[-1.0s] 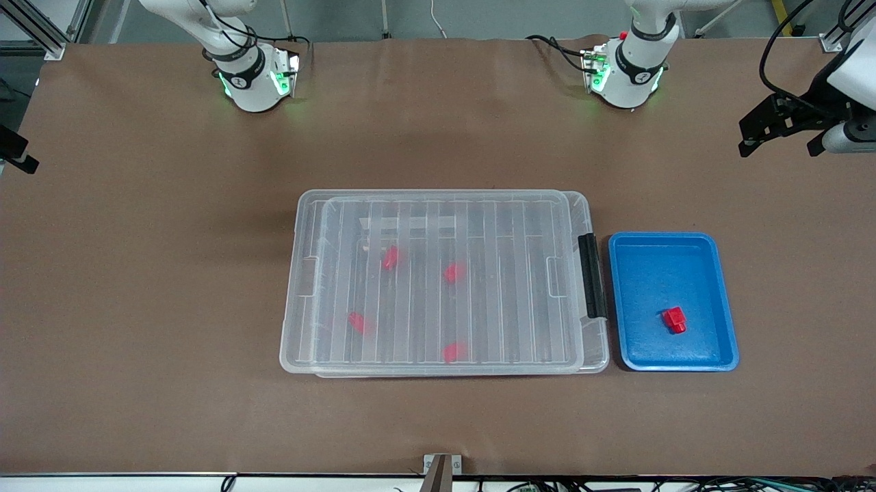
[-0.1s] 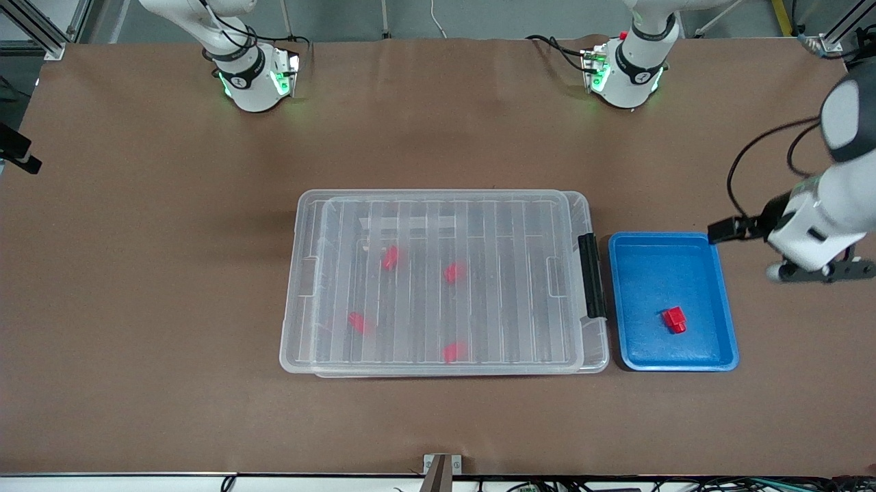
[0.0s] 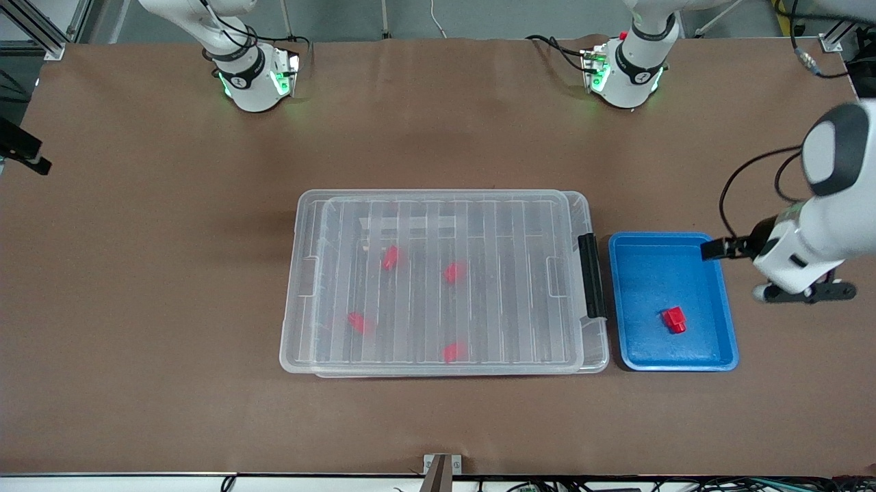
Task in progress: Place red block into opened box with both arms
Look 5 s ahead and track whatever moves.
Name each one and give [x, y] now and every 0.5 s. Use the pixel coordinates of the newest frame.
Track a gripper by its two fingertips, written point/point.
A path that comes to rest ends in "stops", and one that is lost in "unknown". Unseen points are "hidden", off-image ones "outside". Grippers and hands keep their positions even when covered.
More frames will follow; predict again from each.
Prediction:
red block: [673, 320] [673, 320] [673, 320] [682, 322] [659, 299] [617, 279] hidden hidden [523, 272] stops
clear plastic box lid: [433, 282] [433, 282] [433, 282] [433, 282] [413, 282] [378, 283] [352, 284] stops
robot's left gripper: [706, 254]/[754, 252] [676, 306]/[715, 302] [656, 321]/[688, 315] [674, 325]/[687, 322] [663, 300]/[679, 298] [565, 267]/[580, 264] [523, 267]/[538, 266] [518, 272]/[532, 271] [518, 280]/[554, 274] [550, 258]/[597, 250] [642, 250]/[700, 244]
robot's right gripper: outside/[47, 171] [145, 243]/[197, 237] [251, 286]/[294, 279] [269, 292]/[310, 283] [241, 300]/[284, 291] [187, 305]/[231, 295] [166, 307]/[212, 299] [64, 246]/[119, 252] outside/[35, 168] stops

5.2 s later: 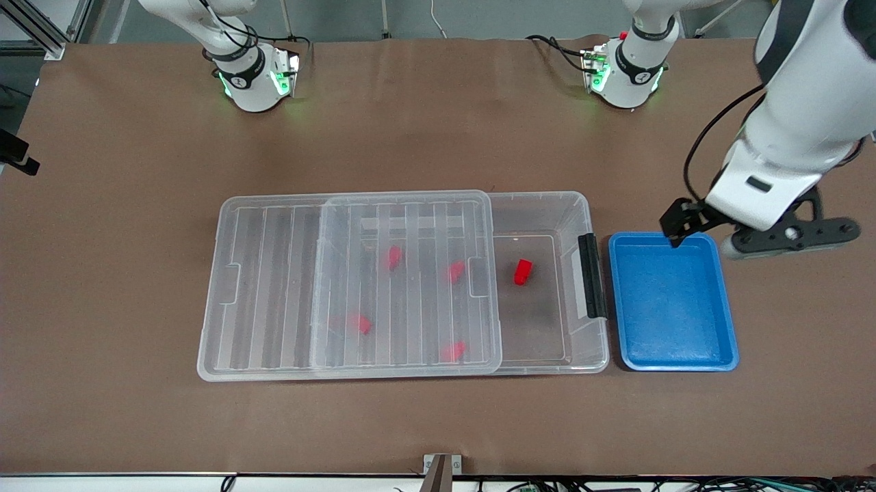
clear plastic box lid: [352, 284] [352, 284] [352, 284] [352, 284] [352, 284] [352, 284] [353, 284] [369, 283] [401, 282] [424, 282] [442, 282]
robot's left gripper: [676, 240]/[738, 233] [747, 202]/[814, 199] [761, 184]/[824, 183] [742, 149]/[805, 148] stops
robot's right gripper: outside/[35, 170] outside/[35, 171] outside/[35, 171] outside/[35, 171] outside/[38, 173] [126, 258]/[135, 256] [198, 281]/[199, 281] [226, 279]/[226, 279] [259, 274]/[260, 274] [286, 272]/[287, 272] [302, 272]/[302, 272]

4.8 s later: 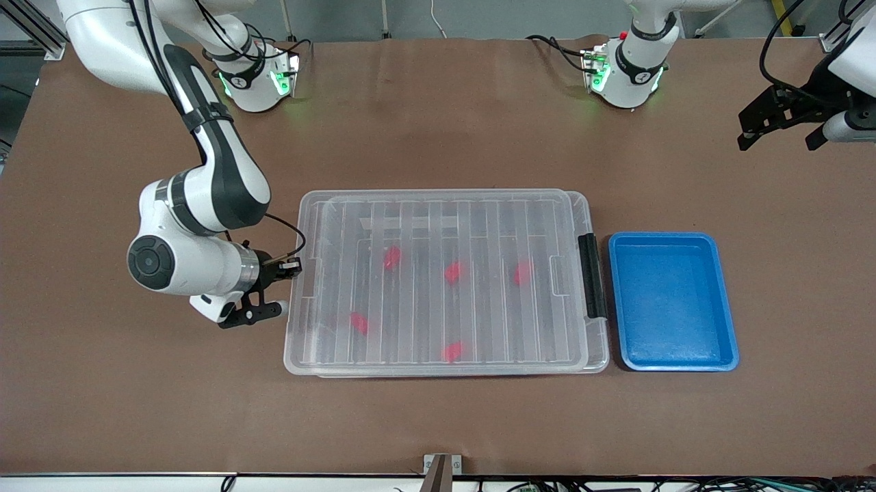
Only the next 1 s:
robot's right gripper: [293, 273]/[294, 273] [301, 274]/[304, 273] [164, 280]/[196, 280]

